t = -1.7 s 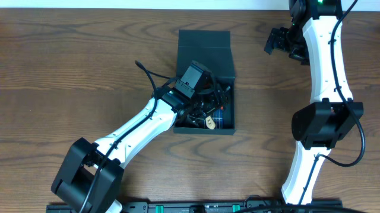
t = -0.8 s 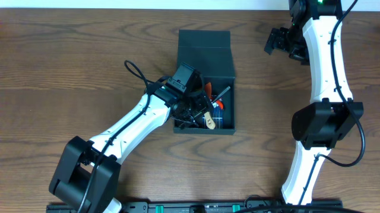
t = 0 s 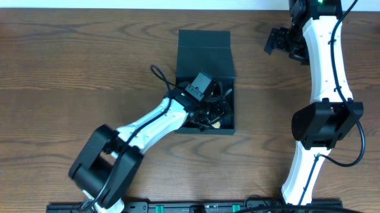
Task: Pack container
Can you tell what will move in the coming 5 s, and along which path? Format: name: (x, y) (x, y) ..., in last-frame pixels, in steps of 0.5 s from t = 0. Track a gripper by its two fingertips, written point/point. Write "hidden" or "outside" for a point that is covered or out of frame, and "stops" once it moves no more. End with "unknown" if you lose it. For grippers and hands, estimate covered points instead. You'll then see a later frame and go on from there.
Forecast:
left gripper: (207, 125)/(226, 113) (211, 126)/(231, 113) (210, 124)/(230, 112) (208, 122)/(227, 110) (206, 120)/(224, 110) (207, 125)/(223, 115) (204, 124)/(220, 116) (211, 99)/(228, 91) (155, 91)/(162, 75) (136, 89)/(140, 77) (125, 90)/(130, 84)
right gripper: (267, 53)/(303, 63) (267, 53)/(303, 63) (267, 53)/(303, 63) (267, 53)/(303, 63) (267, 53)/(303, 63) (267, 53)/(303, 63) (267, 53)/(303, 63) (267, 53)/(303, 63) (267, 39)/(303, 52) (269, 37)/(300, 47) (271, 39)/(296, 43)

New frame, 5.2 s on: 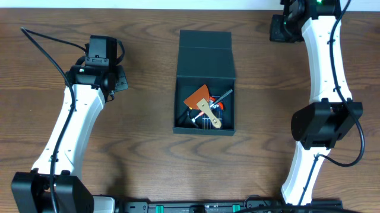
dark green box with hinged lid: (205, 83) (205, 83) (205, 83) (205, 83) (205, 83) (205, 83) (205, 83) (205, 83) (203, 79) (204, 70) (205, 64)
left gripper: (121, 90)/(126, 86) (131, 80)/(133, 69) (146, 83)/(146, 80) (157, 88)/(157, 86) (159, 80)/(159, 77) (166, 73)/(166, 70) (174, 71)/(174, 69) (175, 71)/(175, 69) (173, 69)/(173, 66) (175, 62)/(175, 57) (173, 60)/(173, 58)
right gripper: (272, 40)/(294, 41) (263, 61)/(275, 62) (249, 75)/(251, 77) (242, 81)/(242, 83) (241, 80)/(242, 82) (238, 80)/(239, 82) (235, 75)/(236, 78) (233, 67)/(234, 74) (230, 57)/(231, 61) (232, 52)/(232, 57) (235, 44)/(235, 49)

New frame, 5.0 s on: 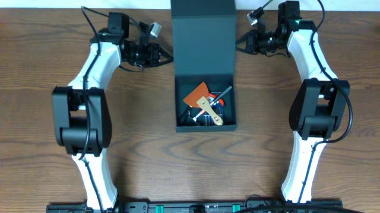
dark green box with hinged lid: (205, 64) (205, 64) (202, 63) (199, 67) (201, 90) (203, 108) (204, 112) stops
left gripper: (173, 60)/(173, 58) (173, 62)/(173, 60) (165, 67)/(165, 64) (154, 67)/(154, 63) (147, 67)/(149, 62) (150, 70)/(153, 66) (157, 74)/(160, 71) (194, 91)/(198, 89) (194, 101)/(199, 99) (195, 111)/(200, 110) (170, 99)/(177, 96)
right gripper: (235, 44)/(235, 49) (235, 49)/(236, 53) (232, 45)/(233, 49) (228, 48)/(229, 52) (227, 59)/(228, 62) (225, 59)/(226, 62) (224, 51)/(225, 54) (230, 54)/(233, 57) (234, 53)/(238, 56) (239, 52)/(243, 55) (246, 53)/(261, 52)

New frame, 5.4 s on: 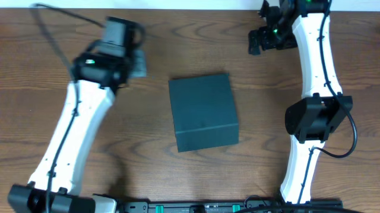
left gripper: (138, 77)/(145, 72) (122, 73)/(129, 68) (106, 69)/(112, 65) stops
right gripper: (253, 54)/(284, 49) (257, 53)/(290, 48) (261, 52)/(296, 47) (259, 49)/(296, 44) (253, 71)/(294, 60) (269, 124)/(311, 108) (280, 169)/(317, 151) (264, 154)/(302, 139) (243, 121)/(279, 107) (242, 126)/(275, 111) (242, 130)/(274, 116)

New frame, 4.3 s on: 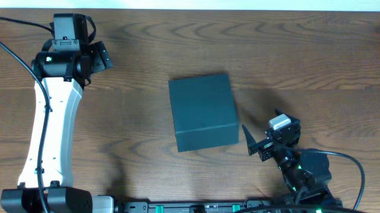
left gripper: (104, 69)/(111, 64) (104, 69)/(111, 64) (104, 69)/(111, 64) (104, 69)/(111, 64) (104, 69)/(111, 64) (104, 69)/(111, 64) (103, 68)/(110, 63) (85, 54)/(100, 47) (0, 30)/(33, 0) (36, 98)/(75, 70) (62, 128)/(92, 105)
right gripper: (242, 124)/(275, 109) (242, 128)/(274, 114) (241, 132)/(273, 119) (246, 130)/(278, 119) (253, 127)/(285, 119) (259, 123)/(292, 118) stops

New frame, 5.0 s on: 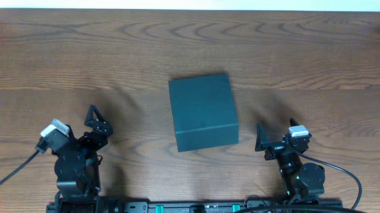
left gripper: (62, 128)/(92, 105) (67, 133)/(97, 111) (73, 138)/(103, 117) (74, 139)/(105, 119) (73, 139)/(107, 119) (74, 131)/(111, 123) stops

